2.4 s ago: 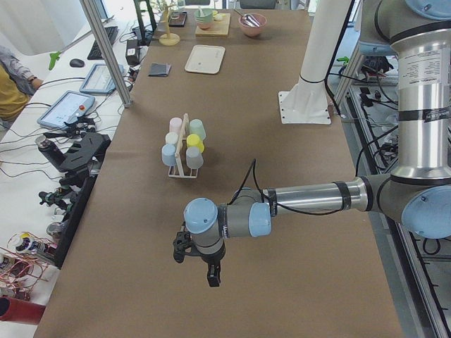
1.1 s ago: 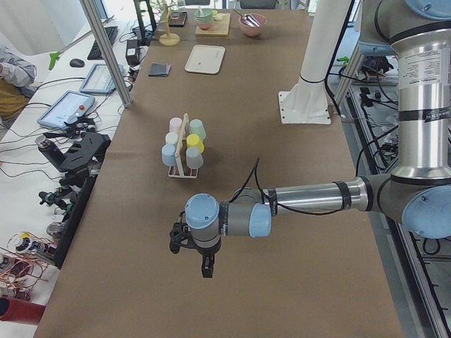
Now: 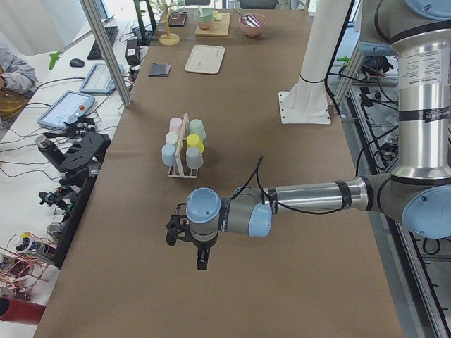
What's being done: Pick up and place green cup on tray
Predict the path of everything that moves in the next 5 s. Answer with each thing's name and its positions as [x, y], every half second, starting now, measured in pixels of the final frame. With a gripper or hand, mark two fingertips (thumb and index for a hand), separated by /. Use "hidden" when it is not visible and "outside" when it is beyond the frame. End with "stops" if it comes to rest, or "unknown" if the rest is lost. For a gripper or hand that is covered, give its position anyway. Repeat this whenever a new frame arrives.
person's hand: [2, 80]/[1, 86] [4, 82]/[1, 90] [6, 85]/[1, 94] [7, 86]/[1, 95] [5, 81]/[1, 89] [2, 77]/[1, 83] outside outside outside outside outside
robot's left gripper: [204, 263]/[207, 237] [206, 269]/[209, 243] [198, 267]/[202, 241] [179, 240]/[186, 216] [182, 228]/[190, 206] [183, 215]/[191, 194] [182, 187]/[194, 171] [190, 154]/[204, 145] [193, 130]/[211, 129] [200, 115]/[219, 119] [206, 110]/[224, 117]
robot's right gripper: outside outside [229, 0]/outside [224, 2]/outside [221, 11]/[222, 6] [218, 24]/[217, 19] [211, 29]/[211, 24] [210, 36]/[210, 31] [208, 42]/[208, 37] [209, 47]/[209, 42] [210, 49]/[210, 44]

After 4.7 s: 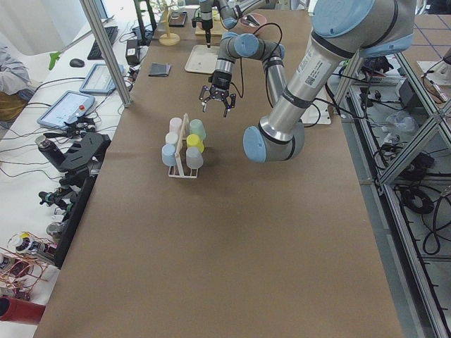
cream tray: [205, 59] [205, 59] [205, 59] [205, 59] [210, 59] [208, 61] [203, 63] [199, 65] [199, 75] [200, 87] [202, 97]
robot's left gripper: [205, 113]/[224, 118] [205, 109]/[222, 117] [201, 105]/[216, 114] [201, 102]/[214, 112] [201, 107]/[214, 117] [201, 115]/[214, 125] [200, 121]/[212, 131] [198, 121]/[209, 132] [195, 121]/[205, 131] stops
robot's right gripper: [210, 48]/[209, 43] [210, 49]/[210, 44] [211, 49]/[211, 46] [211, 49]/[211, 46] [211, 48]/[211, 48] [208, 45]/[208, 45] [203, 41]/[203, 41] [199, 48]/[199, 48] [199, 64]/[199, 64] [202, 75]/[202, 75] [206, 81]/[206, 81]

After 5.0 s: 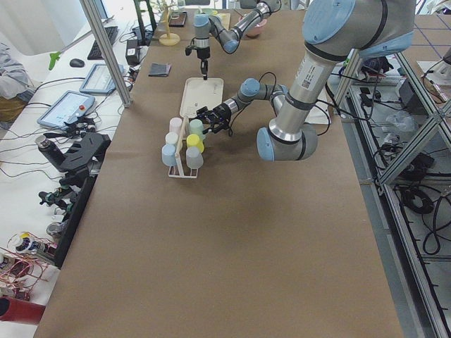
green cup: [197, 129] [198, 128] [198, 128] [198, 128] [201, 120] [205, 111] [206, 100] [205, 89] [203, 79] [195, 86] [197, 87]
person's hand: outside outside outside [2, 64]/[1, 68] [3, 59]/[1, 59] [5, 53]/[1, 49] [6, 51]/[1, 45] stops
robot's left gripper: [192, 123]/[203, 133] [192, 124]/[202, 134] [192, 125]/[200, 134] [193, 121]/[201, 130] [194, 113]/[203, 121] [199, 103]/[209, 112] [209, 99]/[220, 108] [214, 95]/[222, 99] [205, 85]/[209, 83] [197, 94]/[199, 88] [198, 96]/[199, 89]
robot's right gripper: [206, 81]/[206, 81] [209, 84]/[209, 84] [209, 85]/[209, 83] [199, 70]/[201, 65] [192, 46]/[195, 41] [198, 29]/[201, 24] [212, 16]/[214, 10] [220, 8]/[221, 1] [226, 5]/outside [228, 5]/outside [229, 5]/[230, 0]

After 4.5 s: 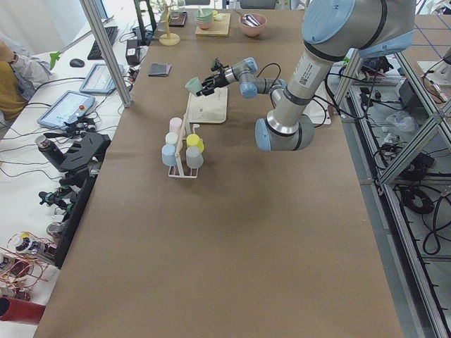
green cup: [195, 87] [197, 87] [200, 88] [199, 91] [199, 93] [200, 94] [203, 95] [205, 96] [207, 96] stops
robot's left gripper: [197, 95]/[198, 88] [199, 96]/[200, 89] [202, 97]/[203, 90] [200, 100]/[201, 93] [202, 101]/[203, 94] [202, 102]/[203, 95] [204, 103]/[206, 95] [207, 104]/[209, 97] [208, 105]/[210, 97] [208, 103]/[211, 92] [209, 95]/[212, 84]

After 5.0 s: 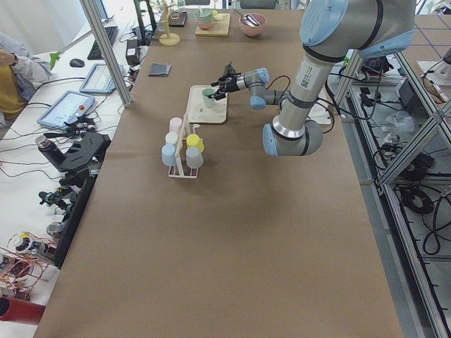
robot's left gripper: [209, 96]/[212, 85] [202, 85]/[207, 75] [180, 87]/[189, 79] [161, 111]/[172, 103] [154, 154]/[164, 140] [171, 205]/[176, 184] [191, 242]/[194, 218] [197, 251]/[200, 226] [205, 255]/[207, 229] [211, 257]/[212, 230] [211, 256]/[212, 230]
robot's right gripper: [231, 6]/[231, 1] [230, 6]/[231, 0] [231, 6]/[232, 1] [230, 6]/outside [232, 6]/[233, 0] [232, 6]/outside [229, 4]/outside [222, 8]/[224, 2] [222, 12]/[225, 6] stops

